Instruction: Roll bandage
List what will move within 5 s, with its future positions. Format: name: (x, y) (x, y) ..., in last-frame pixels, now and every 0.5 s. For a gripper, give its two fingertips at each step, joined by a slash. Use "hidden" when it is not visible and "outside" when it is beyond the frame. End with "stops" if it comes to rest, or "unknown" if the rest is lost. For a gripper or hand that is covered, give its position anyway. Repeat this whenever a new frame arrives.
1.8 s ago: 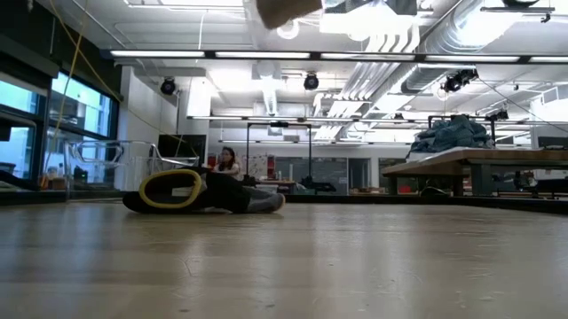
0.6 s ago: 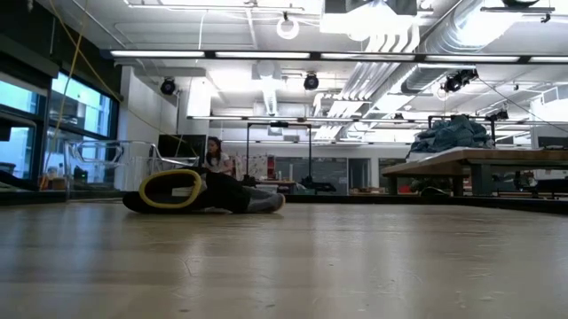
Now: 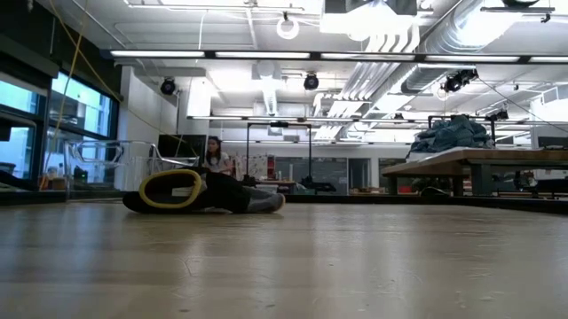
rolled beige bandage: hidden hidden hidden hidden hidden hidden hidden hidden (257, 3) (266, 12) (285, 24)
clear zip bag: hidden hidden hidden hidden hidden hidden hidden hidden (277, 2) (286, 7) (304, 15)

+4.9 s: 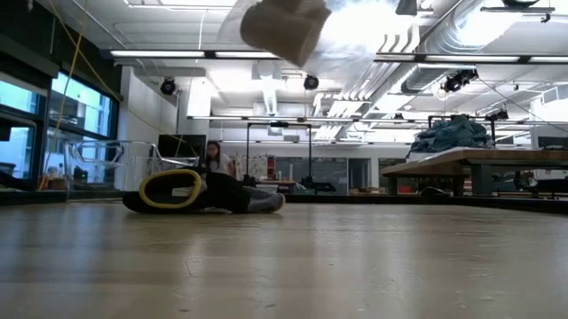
rolled beige bandage: (284, 25) (289, 20) (292, 17) (287, 27) (281, 31) (247, 16) (223, 6) (216, 3) (199, 3) (220, 6) (242, 10)
clear zip bag: (304, 16) (307, 13) (310, 12) (304, 18) (296, 22) (264, 11) (240, 4) (231, 2) (215, 2) (235, 4) (255, 7)

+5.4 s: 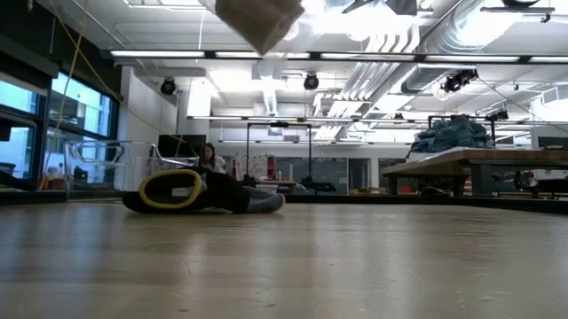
rolled beige bandage: (259, 12) (271, 24) (292, 36) (318, 74) (305, 66) (302, 64) (299, 62) (298, 60) (286, 56) (269, 54) (257, 53)
clear zip bag: (271, 9) (277, 18) (288, 27) (318, 58) (302, 53) (299, 52) (295, 52) (295, 50) (283, 47) (268, 45) (257, 44)

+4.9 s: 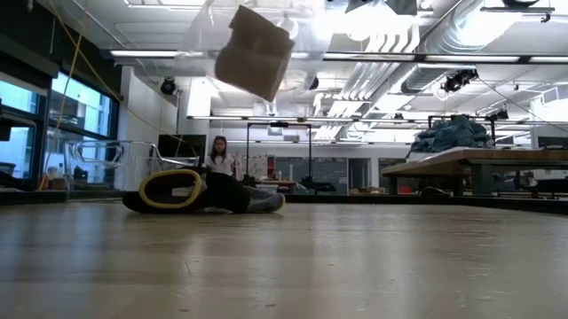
rolled beige bandage: (255, 54) (267, 50) (206, 60) (139, 99) (144, 123) (167, 144) (115, 175) (131, 182) (131, 182) (131, 183) (154, 177)
clear zip bag: (256, 44) (264, 41) (199, 46) (141, 83) (140, 106) (153, 126) (122, 155) (146, 167) (146, 167) (145, 167) (168, 159)
clear plastic bin: (131, 172) (131, 172) (131, 172) (131, 172) (131, 172) (131, 172) (131, 172) (131, 172) (130, 172) (129, 172) (159, 168)
robot's left gripper: outside outside outside (152, 36)/(152, 36) (164, 79)/(164, 79) (134, 94)/(134, 94) (133, 123)/(137, 124) (162, 87)/(172, 85) (126, 118)/(117, 112) (129, 142)/(119, 141) (136, 157)/(135, 157)
robot's right gripper: outside outside/(326, 1) (355, 20)/(355, 21) (351, 21)/(351, 21) (344, 14)/(344, 14) (346, 3)/(346, 3) outside (338, 4)/(338, 4) (331, 6)/(331, 6) (330, 7)/(330, 7) (345, 14)/(345, 14)

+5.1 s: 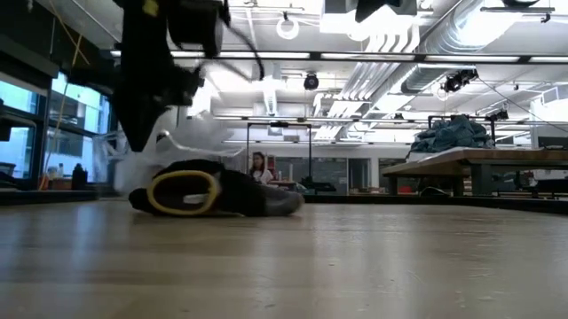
rolled beige bandage: (160, 175) (197, 146) (199, 60) (261, 74) (250, 120) (221, 173) (229, 180) (246, 175) (259, 176) (270, 181) (276, 184)
clear zip bag: (174, 158) (211, 117) (211, 40) (273, 52) (264, 95) (236, 145) (240, 150) (253, 143) (265, 140) (277, 141) (284, 142)
clear plastic bin: (167, 167) (206, 122) (216, 46) (284, 63) (273, 106) (243, 156) (247, 158) (259, 148) (273, 150) (288, 160) (297, 167)
black glove with yellow cuff: (214, 191) (238, 192) (238, 192) (238, 192) (224, 191) (206, 190) (200, 190) stops
robot's left gripper: (138, 151)/(137, 151) (129, 121)/(129, 121) (131, 10)/(131, 10) outside (113, 110)/(113, 110) (144, 154)/(144, 154) (170, 107)/(169, 107) (153, 144)/(153, 144) (168, 137)/(159, 139) (187, 93)/(162, 97) outside
robot's right gripper: (355, 19)/(355, 19) (345, 27)/(345, 27) (331, 29)/(331, 29) (394, 27)/(394, 27) (398, 22)/(398, 22) (398, 22)/(398, 22) (393, 23)/(393, 23) (378, 23)/(378, 23) stops

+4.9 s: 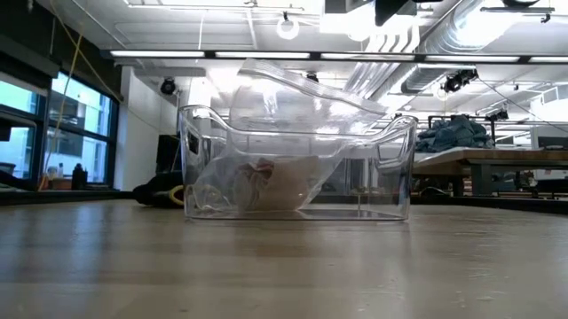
robot's left gripper: outside (191, 56)/(188, 47) (173, 92)/(173, 92) (172, 110)/(172, 110) (174, 109)/(174, 109) (174, 109)/(174, 109) (174, 111)/(174, 111) (173, 114)/(173, 114) (173, 114)/(173, 114) (167, 107)/(167, 107) (143, 94)/(143, 94)
robot's right gripper: (377, 23)/(377, 23) (391, 11)/(391, 11) outside (423, 18)/(423, 18) (384, 80)/(384, 80) (403, 63)/(403, 63) (447, 122)/(447, 122) (448, 82)/(448, 82) (449, 77)/(449, 77) stops

